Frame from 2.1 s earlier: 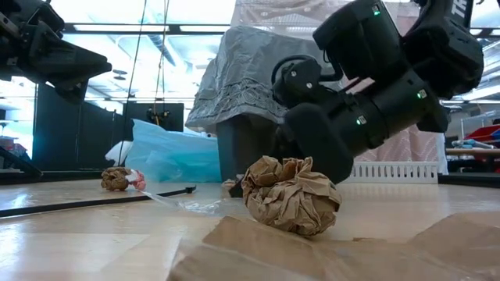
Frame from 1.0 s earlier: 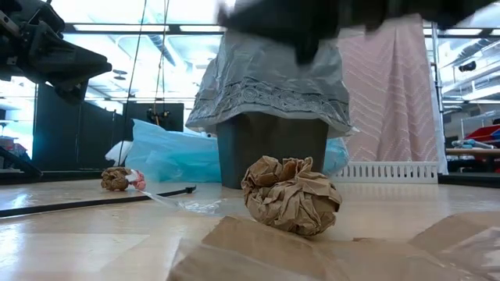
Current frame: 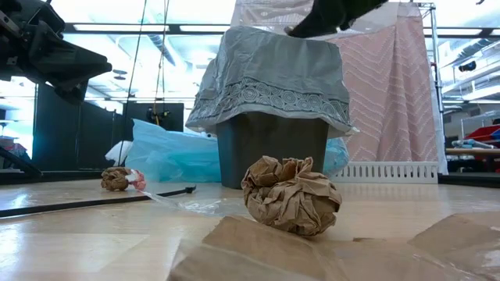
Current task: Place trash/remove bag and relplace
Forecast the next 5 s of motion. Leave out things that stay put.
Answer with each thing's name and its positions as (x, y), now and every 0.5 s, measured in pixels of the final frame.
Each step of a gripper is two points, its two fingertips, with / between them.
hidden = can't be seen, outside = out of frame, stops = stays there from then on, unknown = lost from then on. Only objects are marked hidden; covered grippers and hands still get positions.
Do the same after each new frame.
large brown paper ball: (291, 195) (291, 195) (292, 196) (292, 196) (292, 193) (290, 184) (288, 185) (267, 80) hidden (289, 10) hidden
taped cardboard piece: (340, 256) (340, 256) (340, 256) (340, 256) (340, 256) (340, 256) (317, 254) (308, 252) stops
robot's right gripper: (289, 33)/(291, 33) (286, 9)/(296, 14) outside (281, 83)/(266, 112) (292, 128)/(270, 151) (263, 139)/(244, 157) (263, 189)/(261, 189) (233, 97)/(233, 98) outside (280, 15)/(281, 15) (274, 14)/(285, 15)

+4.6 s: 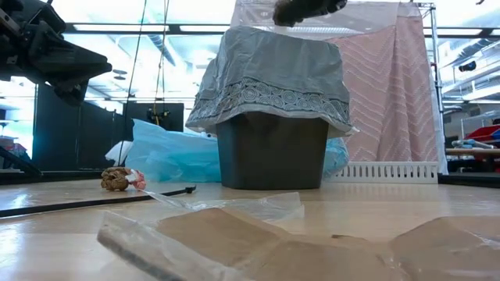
clear plastic wrapper: (228, 206) (228, 206) (228, 206) (228, 206) (234, 190) (241, 156) hidden (273, 25) hidden hidden hidden
robot's right gripper: (279, 15)/(281, 15) (275, 15)/(287, 16) outside/(273, 19) (245, 191)/(246, 181) (250, 205)/(251, 202) (242, 70)/(242, 70) outside (274, 29)/(274, 29) (271, 13)/(280, 16) outside (335, 69)/(297, 113)

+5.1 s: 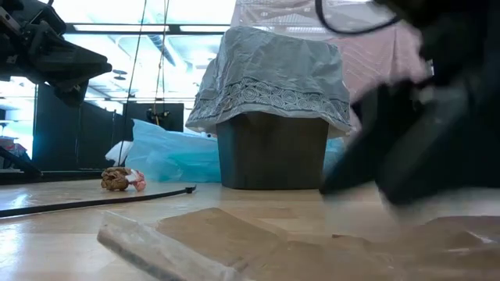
taped cardboard piece: (308, 252) (319, 239) (314, 222) (255, 197) (252, 196) (251, 196) (249, 197) (248, 199) (253, 200) stops
robot's left gripper: (109, 68)/(105, 61) (109, 68)/(105, 62) (109, 68)/(105, 62) (109, 80)/(106, 73) (118, 88)/(116, 76) (135, 84)/(133, 61) (168, 135)/(169, 102) (181, 181)/(187, 151) (180, 179)/(188, 141) (158, 193)/(166, 155) (181, 193)/(194, 161)
robot's right gripper: (365, 163)/(315, 173) (368, 249)/(342, 234) (296, 205)/(296, 205) (274, 196)/(274, 196) (271, 194)/(271, 194) (270, 193)/(270, 193) (267, 191)/(267, 191) (263, 187)/(263, 187) (261, 186)/(261, 186) (261, 185)/(261, 185) (256, 180)/(256, 180)

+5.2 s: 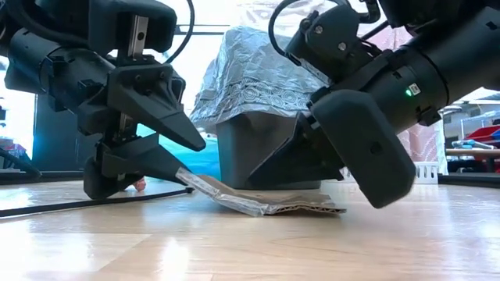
taped cardboard piece: (256, 200) (261, 200) (266, 200) (261, 203) (258, 200) (259, 191) (260, 190) (260, 188) (273, 182) (305, 56) hidden
robot's left gripper: (190, 191)/(201, 163) (197, 181)/(198, 176) (194, 182)/(196, 177) (173, 192)/(173, 186) (178, 182)/(178, 165) (208, 143)/(218, 96) (214, 168)/(228, 127) (216, 166)/(222, 150) (221, 152)/(221, 151) (244, 67)/(244, 66) outside
robot's right gripper: (248, 171)/(248, 171) (240, 169)/(240, 169) (287, 88)/(287, 88) (299, 198)/(299, 198) (292, 197)/(292, 197) (291, 197)/(291, 197) (289, 196)/(289, 196) (281, 190)/(281, 190) (279, 176)/(279, 176) (335, 1)/(335, 1) outside

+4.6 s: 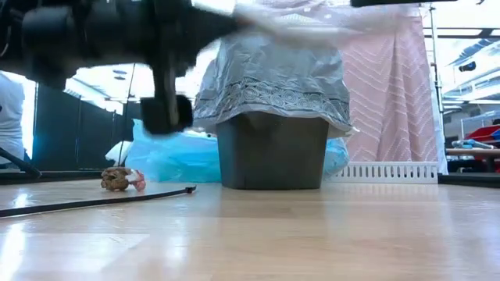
small brown paper ball: (116, 179) (116, 179) (116, 179) (116, 179) (116, 179) (116, 179) (114, 180) (115, 174) (137, 148) hidden hidden
red and white wrapper: (136, 180) (136, 180) (136, 180) (136, 180) (136, 180) (136, 180) (137, 181) (145, 176) (166, 148) hidden hidden
robot's left gripper: (247, 19)/(247, 19) outside outside (244, 32)/(245, 31) (192, 55)/(189, 50) (138, 147)/(133, 145) (126, 177)/(121, 175) (128, 185)/(128, 185) (164, 129)/(164, 129) outside outside
robot's right gripper: outside outside outside (330, 6)/(330, 6) (337, 41)/(337, 41) (334, 49)/(334, 49) (327, 59)/(327, 59) (324, 60)/(324, 60) (324, 60)/(324, 60) (324, 65)/(324, 65) (320, 68)/(320, 68)

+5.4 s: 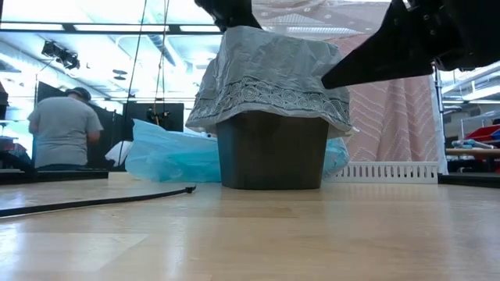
black bin with grey liner: (271, 108) (267, 105) (248, 98) stops
crumpled brown paper wad: hidden hidden hidden hidden hidden hidden hidden (91, 5) hidden hidden (228, 5)
robot's left gripper: (266, 44)/(267, 43) (226, 57)/(225, 53) (153, 12)/outside (37, 55)/(6, 38) outside outside outside outside outside outside (235, 11)/(235, 9)
robot's right gripper: (320, 73)/(320, 73) (320, 75)/(322, 76) (318, 95)/(320, 95) (319, 96)/(321, 96) (318, 97)/(320, 97) (317, 98)/(319, 98) (311, 99)/(314, 99) (311, 100)/(313, 100) (311, 100)/(313, 100) (317, 106)/(318, 107) (316, 105)/(318, 106)

